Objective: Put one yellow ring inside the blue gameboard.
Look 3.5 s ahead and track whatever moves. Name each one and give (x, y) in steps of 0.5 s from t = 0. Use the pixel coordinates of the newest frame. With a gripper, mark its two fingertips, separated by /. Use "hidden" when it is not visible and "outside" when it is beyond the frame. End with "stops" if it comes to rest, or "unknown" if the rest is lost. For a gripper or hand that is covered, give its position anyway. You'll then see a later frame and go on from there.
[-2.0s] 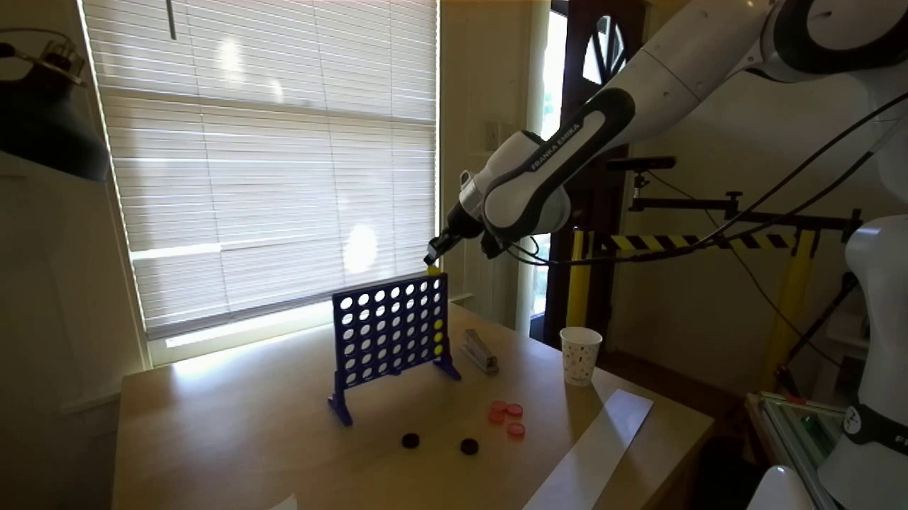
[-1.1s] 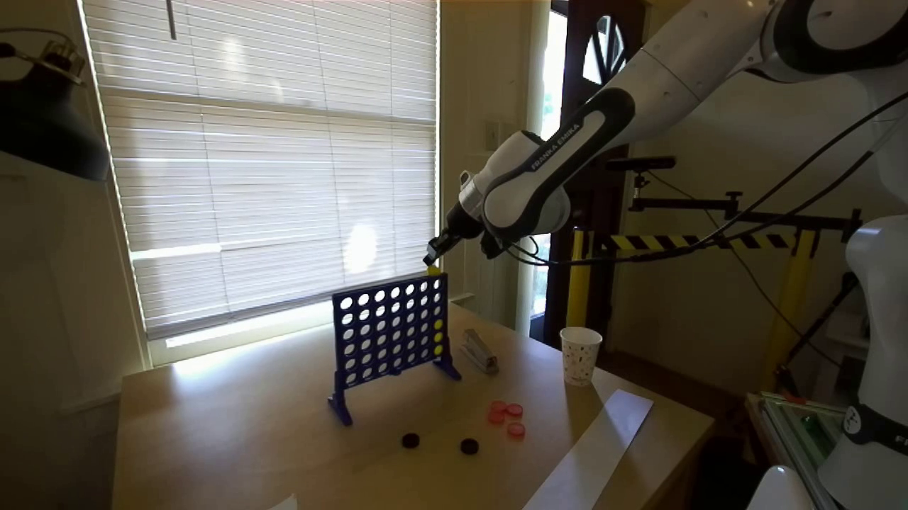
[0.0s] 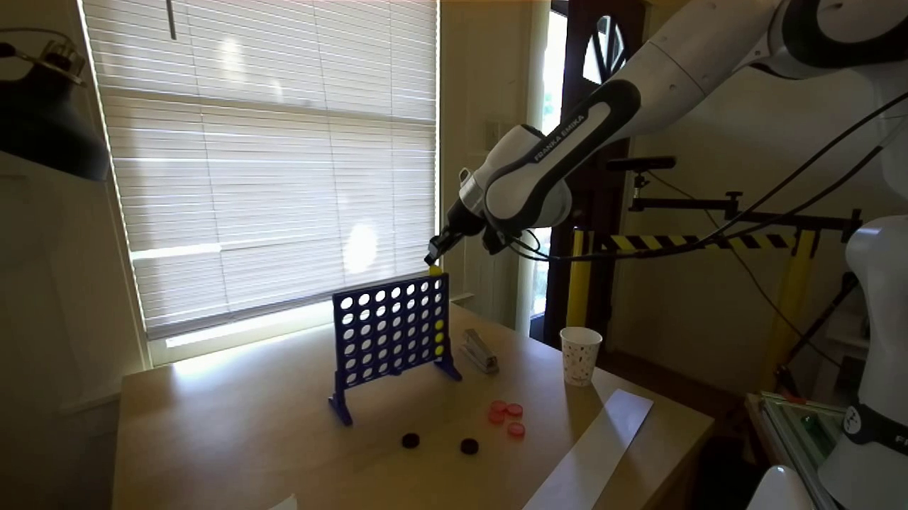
yellow ring: (436, 271) (437, 288) (438, 305) stops
gripper: (428, 262)/(428, 262) (429, 261)/(429, 262) (429, 262)/(429, 262) (431, 261)/(431, 262) (437, 254)/(433, 256) (466, 251)/(454, 260) (488, 261)/(475, 272) (509, 271)/(498, 282)

